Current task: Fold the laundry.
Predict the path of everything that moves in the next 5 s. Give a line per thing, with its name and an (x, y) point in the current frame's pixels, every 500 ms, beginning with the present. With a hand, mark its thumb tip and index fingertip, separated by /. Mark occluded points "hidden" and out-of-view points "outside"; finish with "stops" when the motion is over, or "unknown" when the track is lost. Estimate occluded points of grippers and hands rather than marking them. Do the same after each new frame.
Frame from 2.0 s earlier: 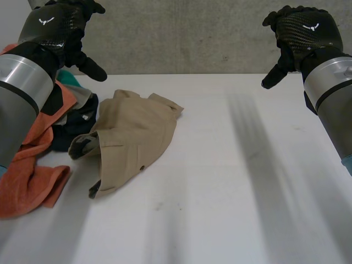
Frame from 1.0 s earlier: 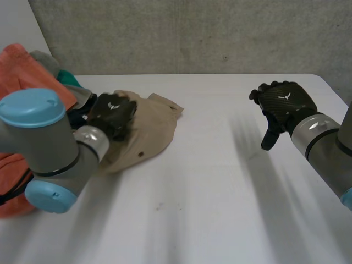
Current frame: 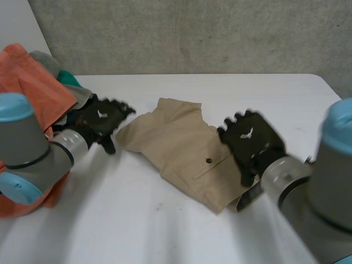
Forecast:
khaki shorts: (188, 153) (181, 147) (174, 140) (168, 147) (168, 150) (167, 149) (168, 150) (171, 148) (163, 104) (162, 78) (182, 120)
left robot hand: (112, 152)/(134, 112) (109, 115)/(126, 83) (107, 78)/(119, 55) (114, 101)/(128, 78) (113, 106)/(126, 85) (111, 104)/(123, 82) (113, 108)/(125, 88) (113, 108)/(125, 88) outside outside (132, 51)/(140, 31)
right robot hand: (246, 184)/(221, 132) (244, 165)/(222, 121) (241, 147)/(223, 111) (193, 217)/(175, 161) (165, 208)/(146, 173) (188, 175)/(175, 158) (168, 218)/(143, 180) (159, 197)/(144, 171) outside outside (271, 83)/(270, 42)

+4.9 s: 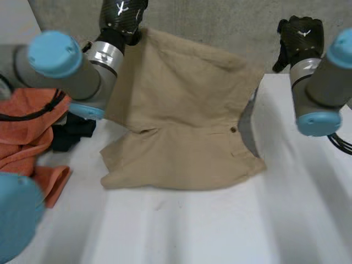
khaki shorts: (183, 116) (179, 140) (177, 139) (178, 135) (183, 151) (186, 172) (189, 168) (191, 165) (194, 162) (195, 157) (196, 152)
left robot hand: (134, 42)/(142, 26) (125, 87)/(133, 50) (124, 200)/(133, 172) (128, 170)/(137, 150) (114, 191)/(126, 173) (121, 184)/(136, 162) (122, 172)/(137, 151) (123, 160)/(137, 141) (125, 151)/(138, 130) (127, 150)/(140, 120) (129, 150)/(143, 109)
right robot hand: (276, 70)/(280, 30) (254, 134)/(232, 87) (251, 170)/(232, 151) (251, 167)/(235, 147) (273, 189)/(259, 176) (291, 202)/(264, 173) (285, 189)/(261, 162) (279, 175)/(258, 151) (274, 165)/(256, 143) (272, 165)/(258, 146) (271, 166)/(260, 148)

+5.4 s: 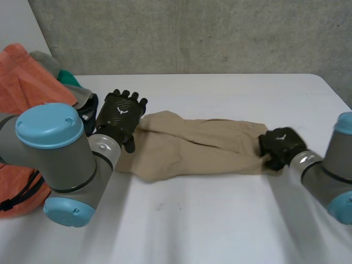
khaki shorts: (197, 147) (213, 148) (219, 151) (229, 153) (233, 155) (225, 154) (210, 155) (196, 156) (196, 155) (193, 158) (194, 157)
left robot hand: (131, 150)/(145, 101) (128, 146)/(141, 94) (113, 128)/(120, 74) (122, 137)/(132, 83) (131, 144)/(142, 91) (130, 144)/(141, 90) (126, 124)/(136, 68) (133, 110)/(142, 54) (173, 157)/(184, 114) (162, 165)/(179, 127) (180, 160)/(216, 109)
right robot hand: (269, 166)/(261, 150) (245, 141)/(223, 118) (218, 131)/(199, 89) (291, 159)/(272, 121) (324, 178)/(304, 145) (303, 154)/(286, 130) (249, 129)/(233, 94) (200, 126)/(185, 74) (228, 157)/(215, 116) (219, 165)/(207, 126) (240, 177)/(233, 133)

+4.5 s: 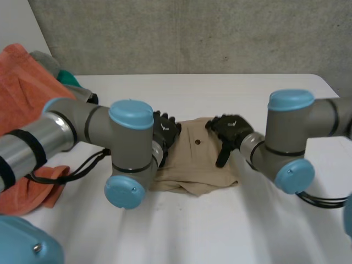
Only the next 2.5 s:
khaki shorts: (193, 158) (194, 157) (204, 148) (251, 127) (318, 107) (327, 109)
left robot hand: (162, 165)/(179, 127) (180, 160)/(216, 109) (173, 162)/(210, 111) (170, 157)/(208, 106) (172, 150)/(209, 99) (172, 154)/(209, 103)
right robot hand: (219, 165)/(207, 126) (240, 177)/(233, 133) (237, 159)/(231, 128) (274, 132)/(273, 112) (333, 110)/(338, 91) outside

